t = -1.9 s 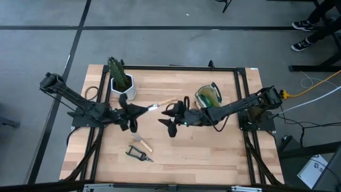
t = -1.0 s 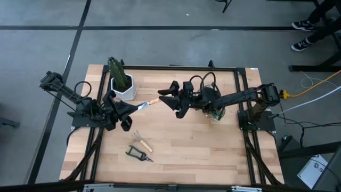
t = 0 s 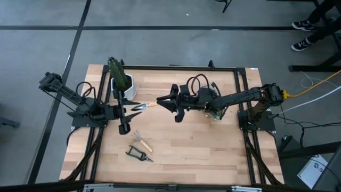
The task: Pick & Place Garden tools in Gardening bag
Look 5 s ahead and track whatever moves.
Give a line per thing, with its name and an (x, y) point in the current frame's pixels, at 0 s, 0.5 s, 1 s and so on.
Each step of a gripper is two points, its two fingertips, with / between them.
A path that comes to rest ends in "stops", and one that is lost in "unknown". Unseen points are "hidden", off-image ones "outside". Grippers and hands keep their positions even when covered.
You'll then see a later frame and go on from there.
small trowel with wooden handle: (148, 106) (155, 118) (175, 131) (198, 104) hidden hidden hidden hidden hidden hidden hidden
robot's left gripper: (141, 104)/(142, 112) (144, 108)/(144, 119) (147, 117)/(146, 126) (152, 116)/(152, 125) stops
robot's right gripper: (157, 102)/(157, 99) (159, 114)/(160, 112) (175, 126)/(176, 124) (204, 113)/(206, 111) (211, 107)/(214, 106) (211, 107)/(214, 106) (211, 105)/(213, 104) (215, 108)/(218, 107) (215, 103)/(217, 102) (216, 102)/(218, 100) (218, 99)/(220, 97)

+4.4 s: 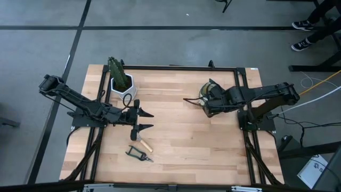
robot's right gripper: (215, 101)/(217, 100) (218, 99)/(220, 97) (220, 101)/(222, 100) (222, 100)/(224, 98) (221, 102)/(228, 99) (213, 106)/(221, 102) (200, 119)/(204, 113) (203, 144)/(205, 136) (201, 151)/(203, 143) (193, 158)/(191, 148) (192, 153)/(187, 144)

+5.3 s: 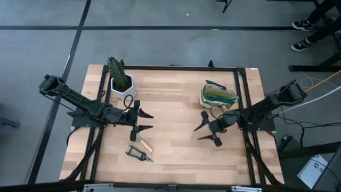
robot's left gripper: (154, 118)/(153, 127) (155, 118)/(154, 126) (166, 119)/(165, 128) (174, 112)/(173, 120) (182, 105)/(180, 113) (195, 101)/(193, 108) (206, 98)/(203, 104) (207, 95)/(204, 101) (207, 96)/(204, 102) (206, 94)/(205, 99) (201, 93)/(201, 93)
robot's right gripper: (197, 140)/(193, 132) (207, 129)/(204, 121) (210, 129)/(208, 120) (211, 125)/(208, 117) stops

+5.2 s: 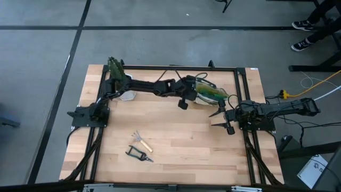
small trowel with wooden handle: (212, 104) (202, 102) (196, 102) (194, 101) (195, 101) (195, 100) (195, 100) (195, 100) (195, 100) (195, 98) (194, 96)
green and cream gardening bag: (209, 93) (198, 93) (191, 92) (186, 93) (184, 93) stops
robot's left gripper: (196, 94)/(196, 94) (182, 97)/(182, 97) (176, 95)/(176, 95) (168, 97)/(168, 97) (170, 96)/(169, 98) (172, 91)/(170, 98) (183, 98)/(181, 106) (199, 114)/(199, 115) (203, 111)/(203, 111) (201, 94)/(201, 94) (201, 96)/(201, 96)

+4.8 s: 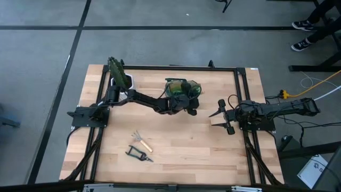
robot's left gripper: (200, 93)/(200, 94) (192, 98)/(192, 98) (165, 115)/(165, 116) (149, 134)/(149, 135) (147, 142)/(144, 148) (148, 141)/(144, 148) (148, 142)/(144, 148) (151, 144)/(147, 149) (148, 148)/(145, 152) (149, 147)/(145, 152) (135, 156)/(131, 162)

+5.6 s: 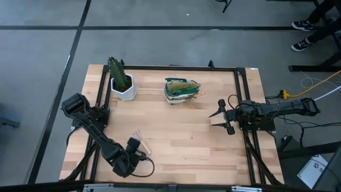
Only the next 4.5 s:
green-handled pruning shears: (139, 154) (138, 155) (141, 164) (156, 147) (165, 135) (166, 134) (167, 133) stops
robot's left gripper: (134, 154)/(131, 160) (132, 155)/(131, 156) (136, 158)/(135, 159) (152, 144)/(152, 144) (160, 128)/(159, 128) (164, 127)/(163, 127) (167, 127)/(165, 128) (167, 126)/(163, 129) (166, 124)/(165, 129) (165, 118)/(167, 123)

